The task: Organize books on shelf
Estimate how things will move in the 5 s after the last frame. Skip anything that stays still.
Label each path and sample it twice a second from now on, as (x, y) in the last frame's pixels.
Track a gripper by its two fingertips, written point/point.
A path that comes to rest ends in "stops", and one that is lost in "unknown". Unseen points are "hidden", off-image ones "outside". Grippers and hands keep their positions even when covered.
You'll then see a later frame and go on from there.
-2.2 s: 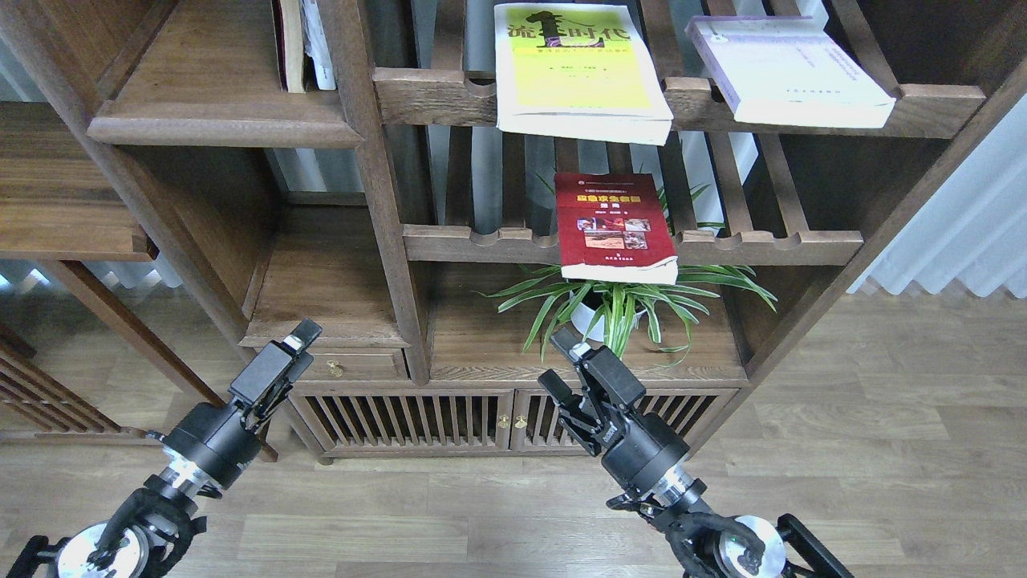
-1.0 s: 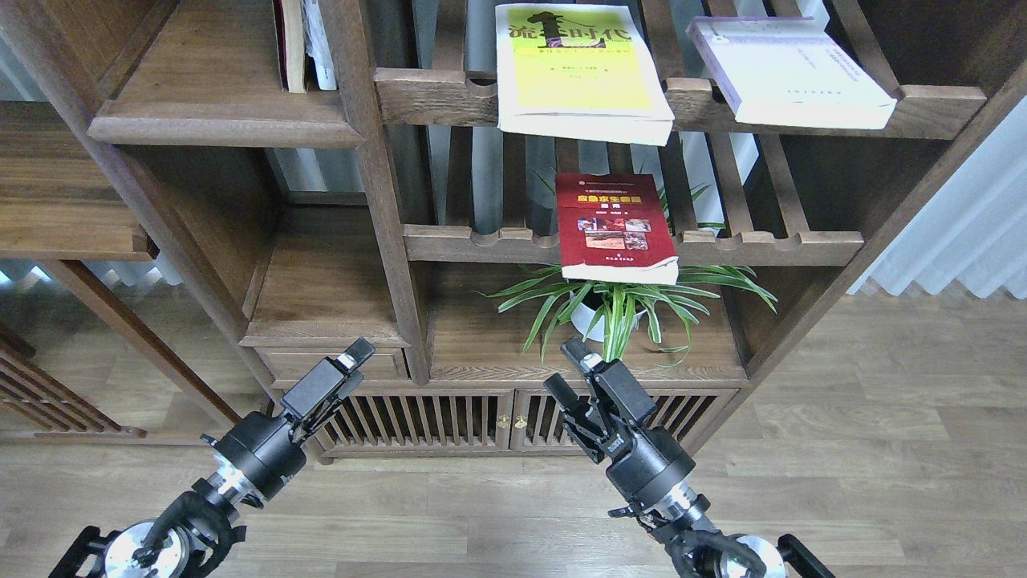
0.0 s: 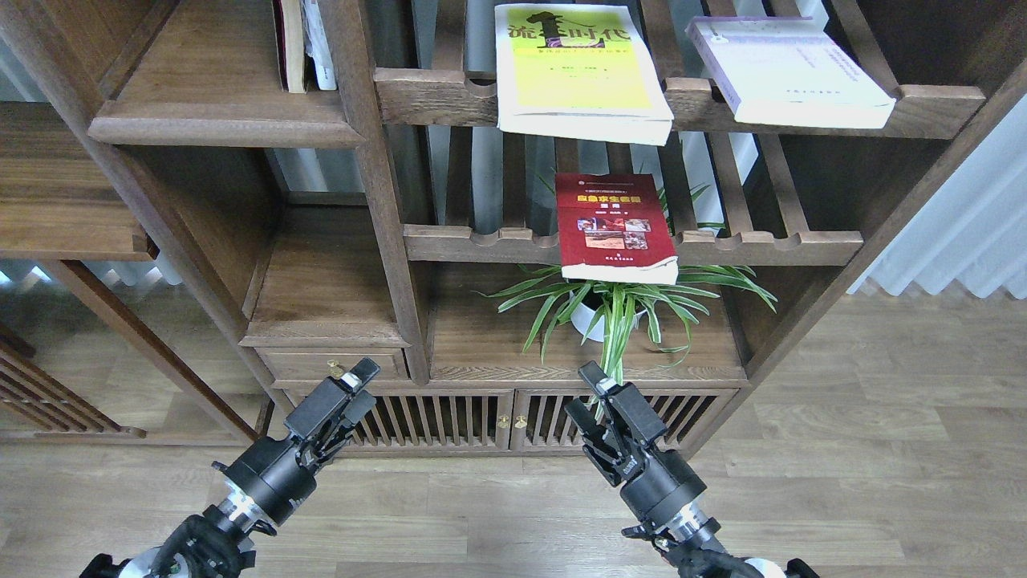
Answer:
red book: (615, 228) (615, 228) (615, 228) (615, 228) (615, 228) (615, 228) (615, 228) (615, 228) (615, 228) (599, 226) (563, 298)
robot's left gripper: (358, 361)/(412, 410) (321, 362)/(378, 404) (316, 369)/(373, 410) (287, 360)/(347, 398) (263, 359)/(325, 395) (232, 363)/(296, 396) (221, 362)/(287, 395) (213, 362)/(280, 394) (205, 363)/(271, 396) (199, 370)/(266, 401) (180, 385)/(246, 416)
robot's right gripper: (606, 370)/(549, 404) (603, 371)/(546, 406) (605, 352)/(548, 386) (655, 316)/(593, 339) (634, 320)/(575, 341) (632, 287)/(574, 306) (637, 259)/(581, 278) (637, 255)/(596, 267) (632, 253)/(617, 257) (605, 241)/(602, 242) (575, 354)/(572, 355)

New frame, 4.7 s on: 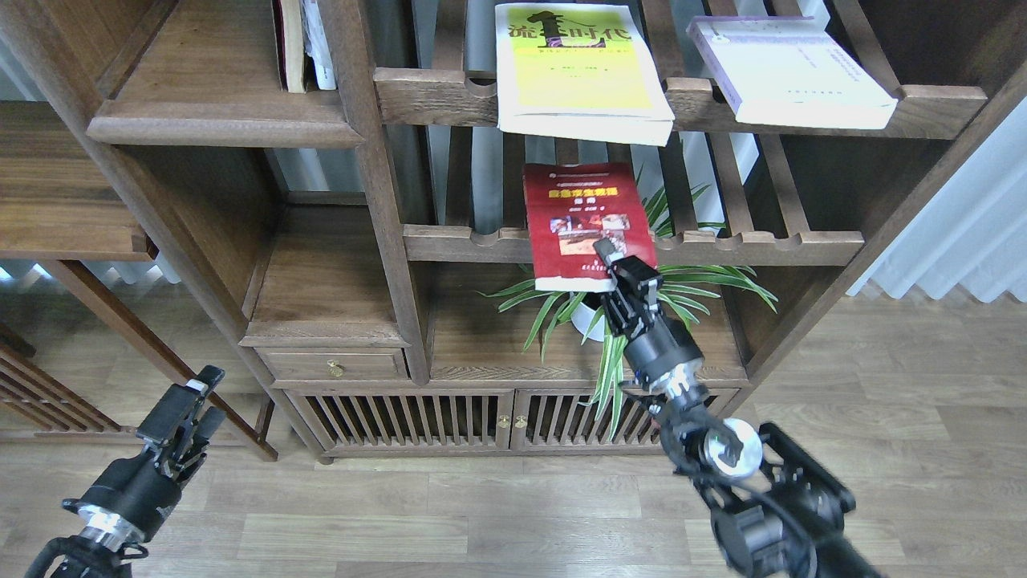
red book: (589, 226) (542, 357) (478, 418) (452, 429) (438, 437) (426, 439) (420, 435) (420, 437) (420, 441) stops
robot's left gripper: (187, 377)/(254, 408) (177, 378)/(241, 409) (185, 358)/(238, 392) (267, 389)/(309, 429) (336, 390)/(375, 435) (371, 388)/(402, 436) (382, 393)/(407, 432) (389, 391)/(412, 428) (396, 404)/(399, 407) (396, 409)/(396, 409) (383, 421)/(383, 421)
robot's right gripper: (586, 274)/(584, 275) (544, 398)/(542, 399) (494, 438)/(491, 440) (476, 444)/(473, 446) (459, 454)/(457, 457) (447, 453)/(444, 456) (442, 448)/(439, 451) (442, 449)/(439, 452) (442, 450)/(440, 453) (464, 431)/(426, 476) (499, 411)/(448, 466)

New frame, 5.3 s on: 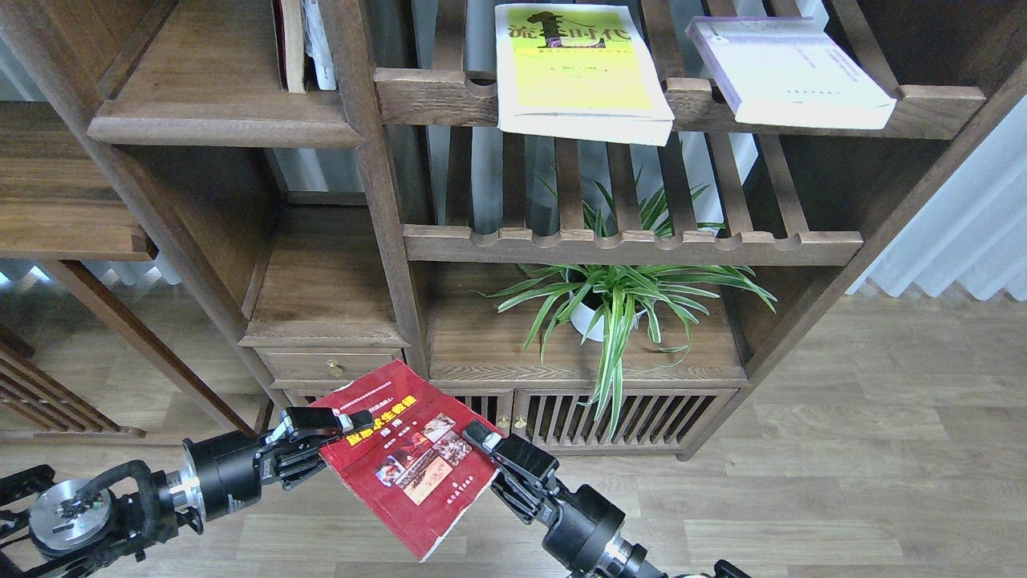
red book: (409, 458) (320, 431) (199, 414) (111, 365) (69, 252) (53, 121) (81, 48) (129, 10) (176, 3) (213, 6) (236, 16)
robot's left gripper: (381, 424)/(381, 424) (294, 400)/(294, 400) (187, 411)/(187, 411) (65, 338)/(65, 338) (23, 233)/(23, 233) outside outside outside outside outside outside
robot's right gripper: (498, 415)/(447, 470) (533, 413)/(483, 460) (535, 412)/(484, 460) (549, 414)/(498, 458) (559, 414)/(507, 456) (559, 413)/(508, 455) (567, 407)/(515, 448) (565, 405)/(512, 446) stops

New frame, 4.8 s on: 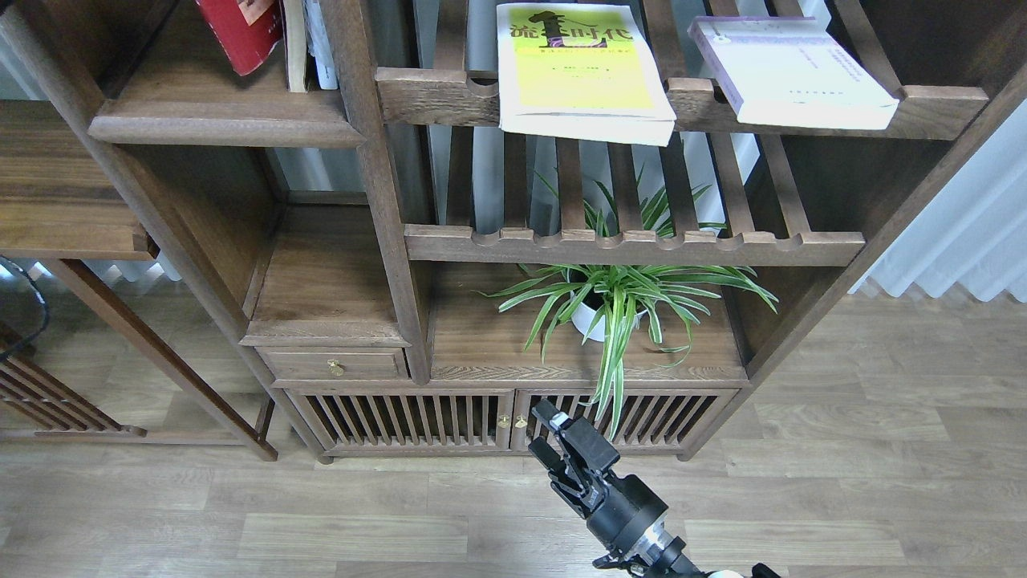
red book: (236, 13) (236, 22) (239, 24) (237, 27) (237, 29) (251, 29) (257, 31) (262, 32) (274, 32) (275, 34) (262, 35)

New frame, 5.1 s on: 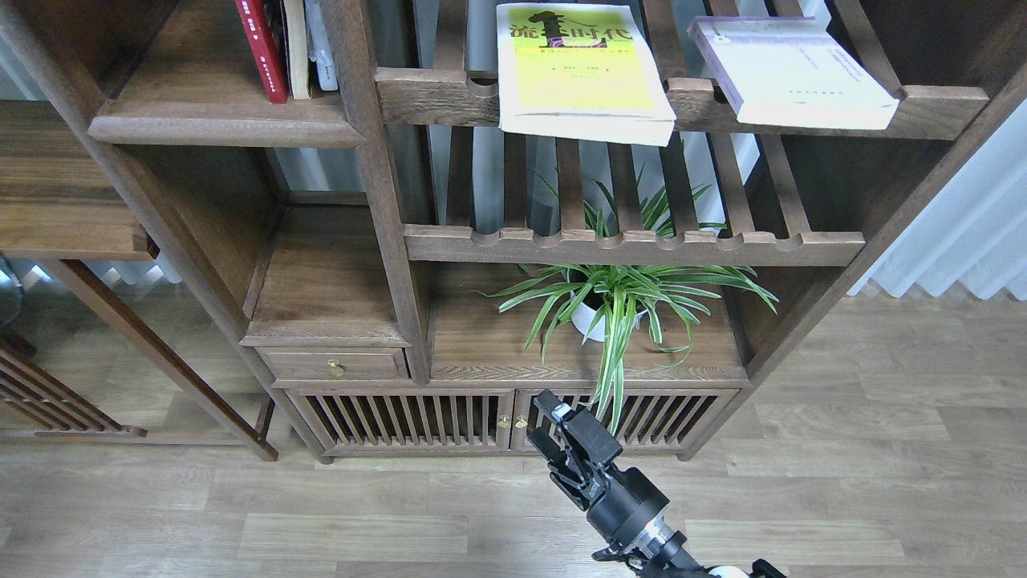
robot's left gripper: outside outside outside outside/(243, 76) (274, 169)/(310, 244) (327, 249)/(377, 305) (335, 267)/(387, 318) (326, 253)/(380, 303) (327, 246)/(384, 289) (326, 226)/(383, 271) (324, 227)/(382, 271)
robot's right gripper: (562, 395)/(508, 436) (562, 395)/(508, 436) (562, 394)/(508, 435) (553, 373)/(497, 416) (579, 340)/(518, 378) (590, 347)/(528, 383) (594, 345)/(532, 380) (621, 319)/(557, 351) (655, 264)/(586, 294) (666, 230)/(594, 258) (670, 224)/(597, 251)

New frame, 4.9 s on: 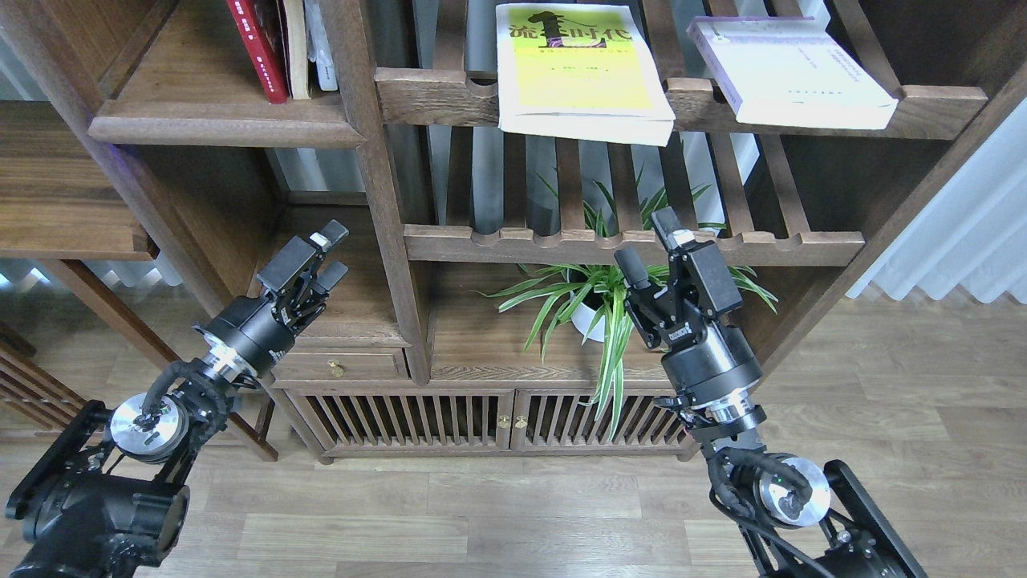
pale lavender book: (790, 71) (790, 71) (790, 71) (790, 71) (790, 71) (790, 71) (790, 71) (789, 69) (846, 60) (961, 64) (977, 185)
robot's left gripper: (325, 226)/(382, 270) (329, 230)/(385, 274) (303, 218)/(360, 263) (296, 209)/(354, 256) (301, 213)/(358, 259) (299, 197)/(357, 244) (298, 196)/(356, 243) (295, 196)/(354, 243) (294, 200)/(352, 247) (302, 206)/(358, 253) (326, 235)/(377, 284)
robot's right gripper: (670, 221)/(597, 248) (667, 213)/(595, 240) (709, 157)/(633, 182) (801, 132)/(719, 156) (830, 128)/(746, 152) (844, 86)/(759, 109) (837, 81)/(764, 100) (803, 75)/(799, 76) (855, 56)/(851, 56) outside/(1025, 133) outside

